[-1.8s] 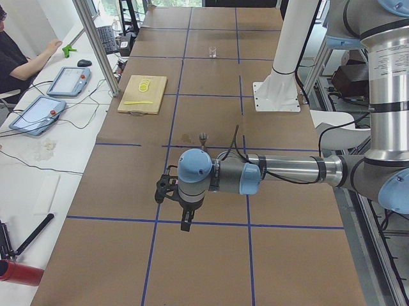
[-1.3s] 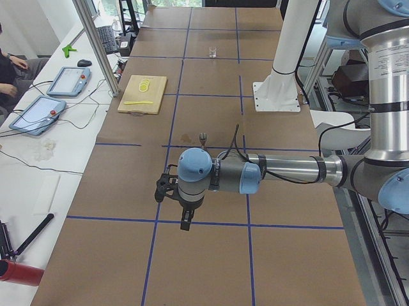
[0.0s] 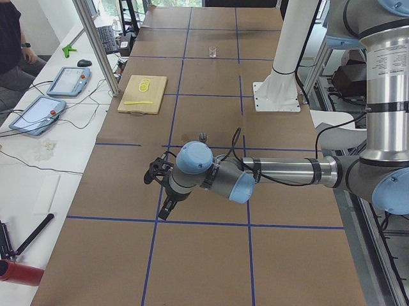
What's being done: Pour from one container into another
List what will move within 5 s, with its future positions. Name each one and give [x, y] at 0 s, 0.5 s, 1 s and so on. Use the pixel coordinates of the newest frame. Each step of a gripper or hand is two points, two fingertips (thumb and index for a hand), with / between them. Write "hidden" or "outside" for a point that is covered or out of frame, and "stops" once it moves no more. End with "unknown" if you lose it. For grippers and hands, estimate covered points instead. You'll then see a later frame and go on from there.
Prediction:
hand on the right: [26, 58]/[30, 63] [27, 50]/[31, 55] [29, 42]/[32, 47] [29, 37]/[33, 42] [26, 43]/[29, 48] [26, 46]/[29, 51] [29, 46]/[33, 52] [38, 48]/[43, 52] [44, 45]/[48, 50] [41, 38]/[43, 42] [38, 31]/[39, 35]
hand on the left: outside outside outside [6, 70]/[8, 75] outside outside outside outside outside outside [6, 40]/[5, 45]
robot's left gripper: [164, 215]/[176, 194] [156, 201]/[172, 183] [154, 185]/[173, 170] [162, 163]/[178, 148] [172, 147]/[185, 132] [180, 142]/[190, 127] [190, 141]/[198, 127] [199, 145]/[206, 131] [200, 145]/[206, 132] [201, 147]/[207, 134] [201, 150]/[207, 137]

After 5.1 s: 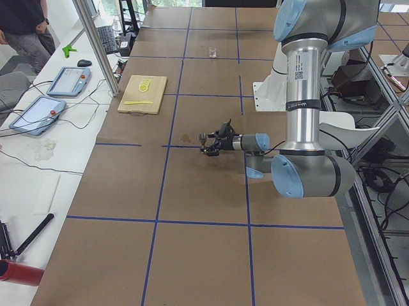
steel jigger: [203, 142] [203, 142] [203, 142] [203, 142] [203, 142] [203, 142] [203, 139] [203, 135] [202, 128] [200, 117] [197, 103]
hand on the right: [38, 30]/[38, 34] outside outside [45, 54]/[51, 57] outside outside outside outside outside [24, 57]/[30, 60] [35, 57]/[41, 60]
hand on the left: [6, 40]/[5, 45] [10, 55]/[11, 60] [10, 74]/[10, 79] [9, 90]/[8, 95] outside outside outside outside outside [9, 87]/[8, 93] [26, 82]/[27, 87]
robot's left gripper: [201, 150]/[207, 137] [201, 150]/[207, 138] [201, 151]/[207, 139] [201, 149]/[206, 139] [200, 148]/[204, 140] [199, 148]/[202, 141] [199, 145]/[201, 142] [201, 141]/[203, 138] [200, 131]/[202, 129] [196, 122]/[199, 120] [193, 107]/[197, 106]

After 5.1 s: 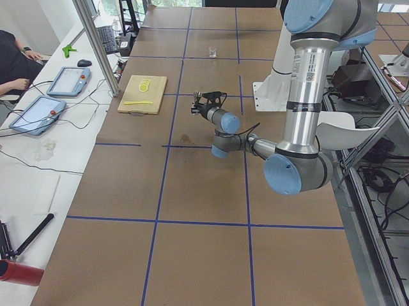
steel jigger: [197, 101] [198, 91] [200, 80] [201, 70] stops
hand on the right: [36, 57]/[43, 60] [40, 57]/[46, 59] [44, 57]/[49, 59] [48, 57]/[52, 58] [48, 57]/[52, 58] [48, 57]/[52, 58] [48, 57]/[52, 58] [52, 55]/[57, 56] [56, 53]/[63, 53] [61, 50]/[69, 50] [64, 48]/[72, 48]
robot's left gripper: [193, 105]/[196, 104] [195, 88]/[198, 88] [195, 80]/[198, 79] [201, 74]/[204, 74] stops
robot's right gripper: outside outside outside outside [197, 2]/outside [198, 15]/[200, 10] [200, 27]/[202, 22] [205, 39]/[207, 32] [208, 46]/[210, 39] [210, 51]/[212, 44] [210, 53]/[212, 46]

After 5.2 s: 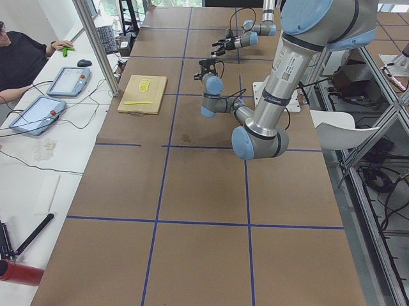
small clear glass beaker: [213, 52] [213, 52] [213, 52] [213, 52] [213, 52] [212, 50] [211, 48] [208, 43] [201, 44] [194, 45] [194, 46]
robot's right gripper: [211, 54]/[212, 46] [211, 55]/[212, 47] [212, 56]/[212, 48] [211, 57]/[212, 50] [210, 56]/[211, 51] [210, 55]/[210, 50] [209, 51]/[209, 47] [205, 47]/[205, 42] [198, 48]/[198, 42] [191, 49]/[190, 44] [190, 48]/[189, 42]

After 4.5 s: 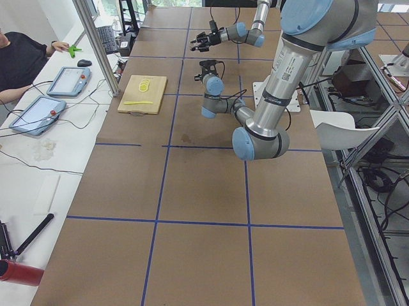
small clear glass beaker: [194, 45] [194, 46] [194, 46] [196, 48] [198, 49] [200, 49] stops
robot's right gripper: [191, 49]/[190, 44] [190, 48]/[189, 42] [193, 51]/[191, 44] [195, 53]/[193, 45] [196, 54]/[195, 46] [199, 55]/[197, 46] stops

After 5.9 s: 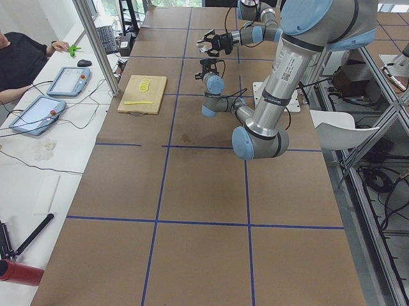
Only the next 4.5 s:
steel jigger: [204, 69] [204, 69] [204, 69] [204, 69] [204, 69] [203, 69] [202, 69] [202, 68] [200, 72] [198, 77]
robot's left gripper: [203, 74]/[206, 73] [203, 74]/[206, 73] [203, 74]/[206, 73] [203, 74]/[206, 73] [203, 74]/[206, 73] [203, 74]/[206, 73] [202, 74]/[206, 74] [201, 73]/[204, 72] [199, 74]/[202, 74] [196, 82]/[200, 81]

